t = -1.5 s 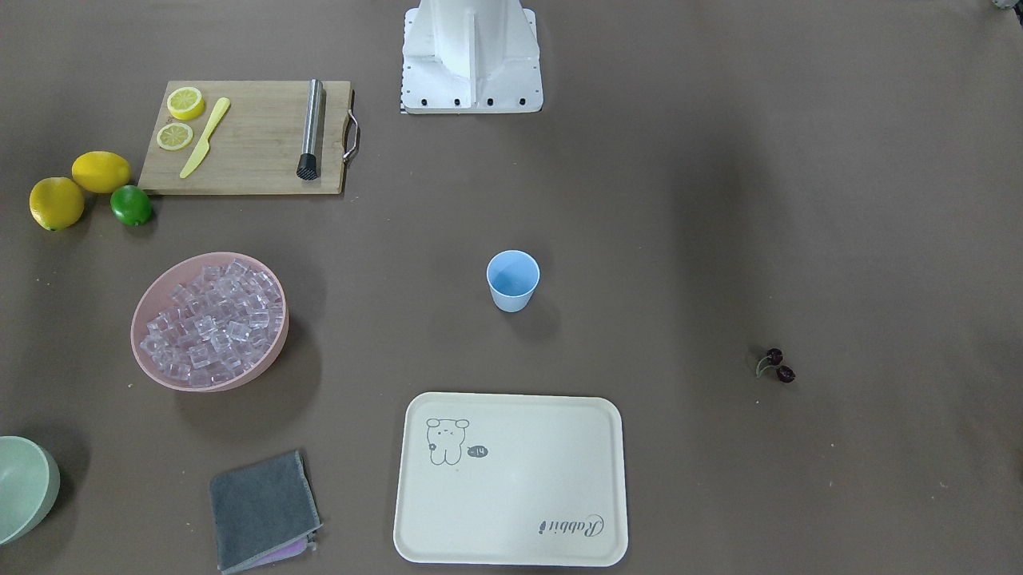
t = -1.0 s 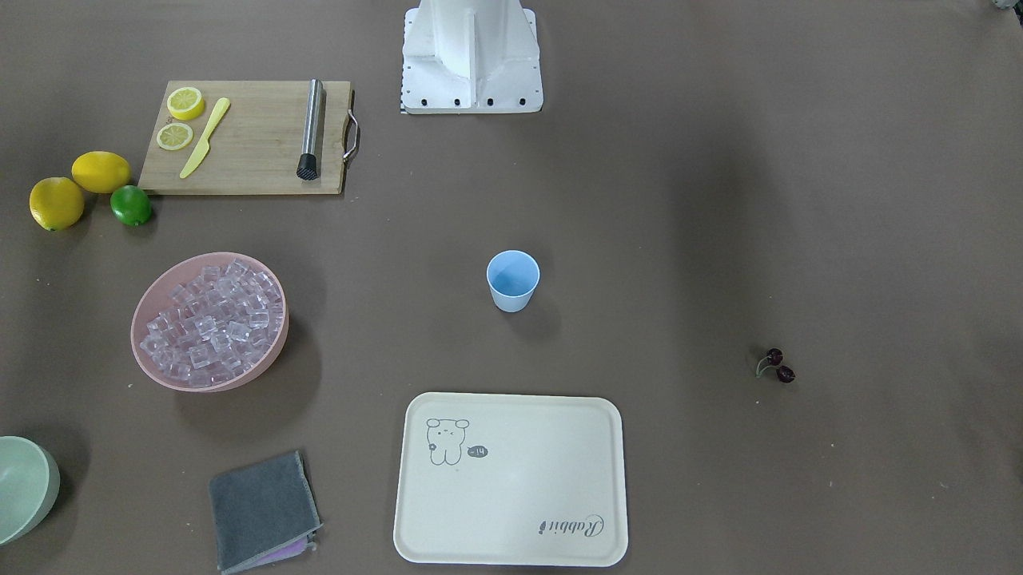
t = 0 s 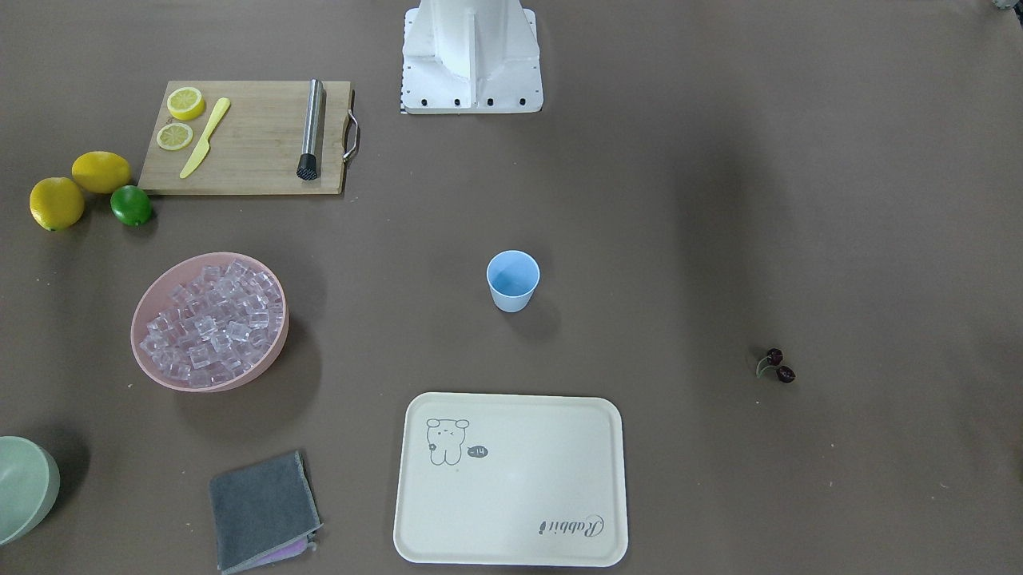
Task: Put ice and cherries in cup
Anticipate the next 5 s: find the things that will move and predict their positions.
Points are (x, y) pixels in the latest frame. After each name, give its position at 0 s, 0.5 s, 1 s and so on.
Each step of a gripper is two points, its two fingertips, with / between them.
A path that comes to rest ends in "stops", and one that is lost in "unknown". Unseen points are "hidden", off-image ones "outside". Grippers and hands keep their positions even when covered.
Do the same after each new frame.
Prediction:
robot's right gripper: outside (93, 291)/(12, 318) (249, 298)/(179, 321) (267, 317)/(206, 334) (267, 319)/(207, 333) (269, 319)/(210, 332) (270, 320)/(214, 334) (276, 323)/(226, 336) (279, 320)/(236, 332) (269, 323)/(248, 329) (269, 321)/(251, 326)

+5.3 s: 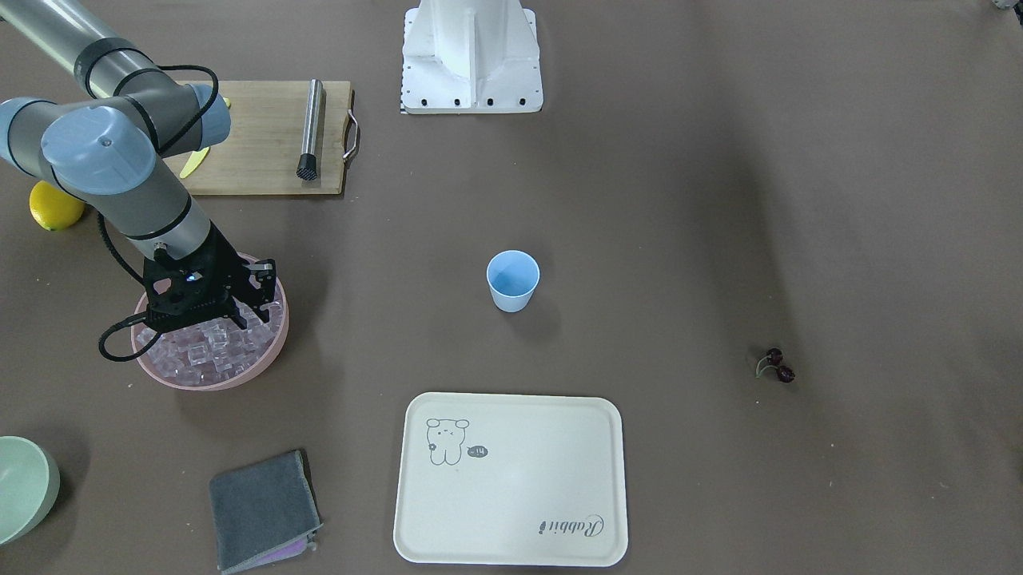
clear ice cube: (251, 316) (308, 312) (443, 294) (522, 288) (527, 291) (520, 289) (510, 291) stops
robot's right gripper: (267, 320)/(249, 325) (319, 319)/(299, 325) (462, 293)/(441, 298) (548, 295)/(530, 300) (539, 296)/(521, 301) (530, 290)/(513, 295) (536, 286)/(505, 295) (498, 296)/(433, 316) (309, 325)/(246, 363) (245, 325)/(189, 363) (229, 326)/(176, 360)

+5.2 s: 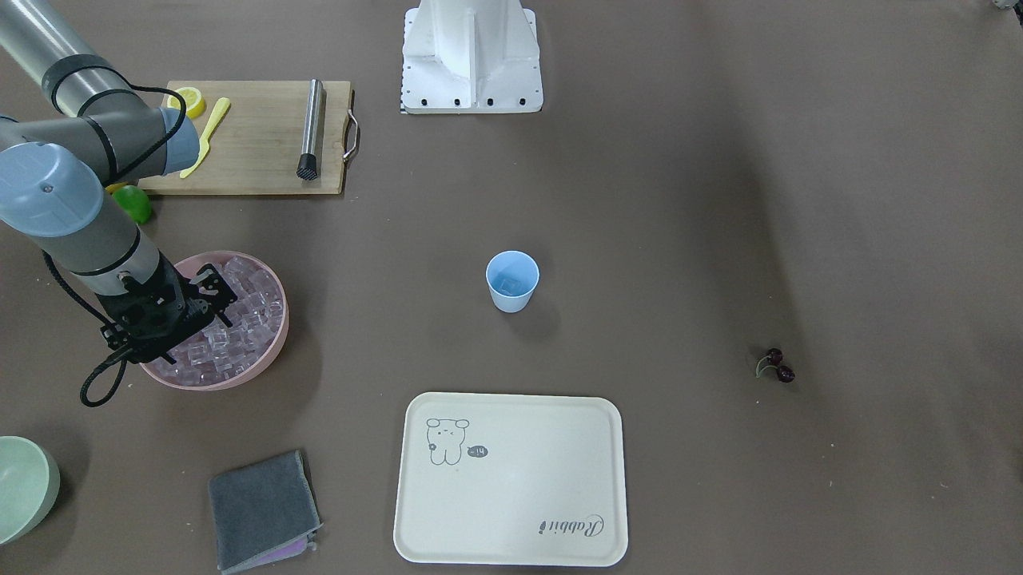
clear ice cube: (206, 326) (206, 326) (207, 325) (208, 323) (209, 321) hidden hidden hidden (523, 291) hidden hidden
robot's right gripper: (227, 326)/(176, 359) (226, 319)/(177, 349) (241, 313)/(192, 341) (227, 325)/(198, 342) (222, 327)/(206, 336) (283, 289)/(264, 298) (465, 314)/(447, 321) (532, 299)/(516, 304) (530, 289)/(515, 294) (523, 281)/(506, 288) (536, 275)/(479, 294)

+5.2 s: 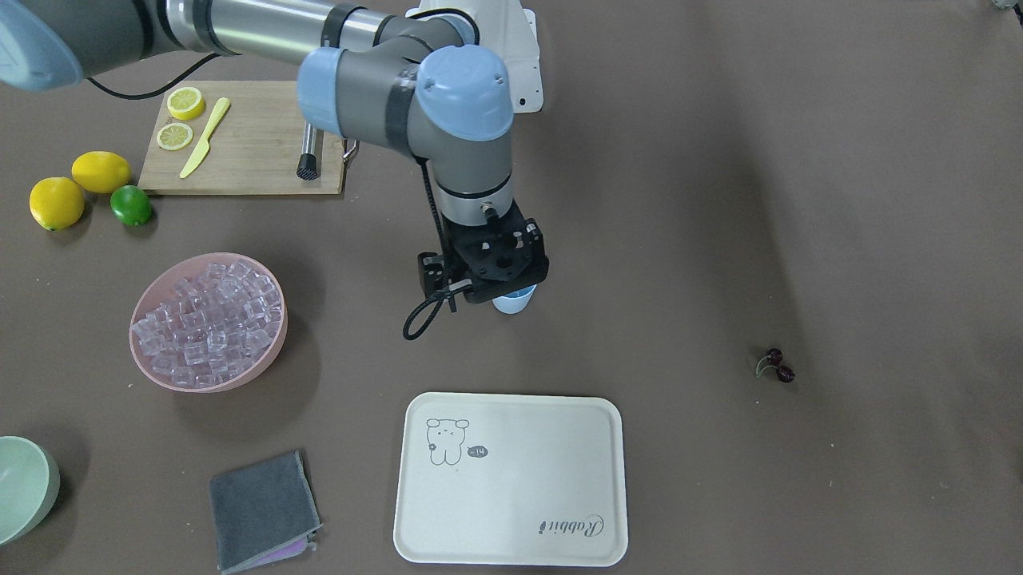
robot's right gripper: (517, 287)/(457, 308) (328, 328)/(263, 362) (256, 338)/(192, 373) (245, 312)/(186, 345) (258, 309)/(203, 341) (227, 325)/(174, 358) (212, 338)/(166, 368) (229, 333)/(184, 363) (231, 334)/(190, 359) (229, 339)/(207, 352) (230, 338)/(209, 351)

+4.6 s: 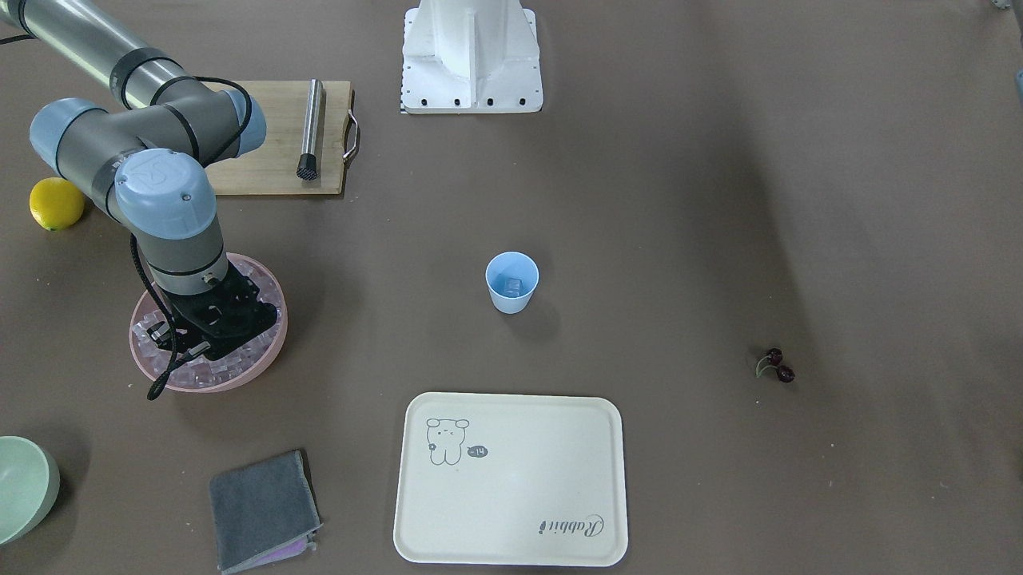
robot's left gripper: outside outside outside outside outside outside outside outside outside/(1010, 272) outside/(983, 280) (915, 344)/(851, 326)
robot's right gripper: (228, 339)/(208, 351) (235, 335)/(206, 353) (243, 328)/(199, 354) (236, 333)/(209, 349) (232, 335)/(217, 344) (250, 304)/(233, 313) (397, 296)/(380, 304) (509, 279)/(494, 286) (524, 276)/(510, 283) (524, 277)/(492, 292) (472, 317)/(411, 341)

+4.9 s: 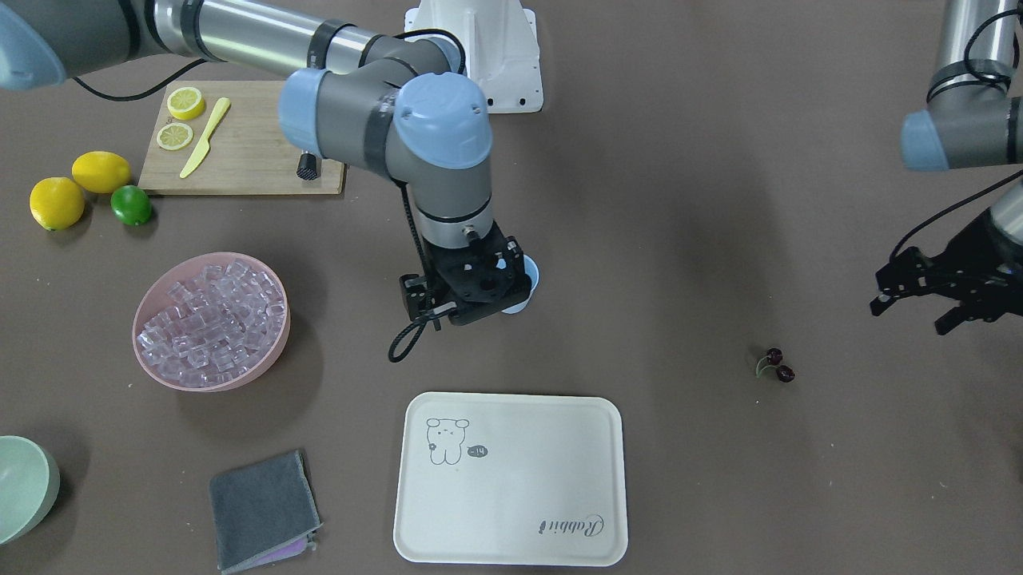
pair of dark cherries: (777, 366) (777, 366) (777, 366) (777, 366) (777, 366) (782, 369) (788, 374) (790, 376) (779, 372) (682, 335) (589, 297)
robot's left gripper: (957, 333)/(893, 314) (816, 360)/(758, 343) (798, 362)/(741, 346) (822, 368)/(764, 355) (829, 368)/(771, 357) (834, 373)/(779, 364) (826, 374)/(777, 368) (804, 375)/(790, 373) (798, 370)/(785, 368) (734, 343)/(722, 341) (571, 276)/(561, 273)
robot's right gripper: (501, 301)/(441, 325) (251, 363)/(180, 398) outside outside outside outside outside outside stops

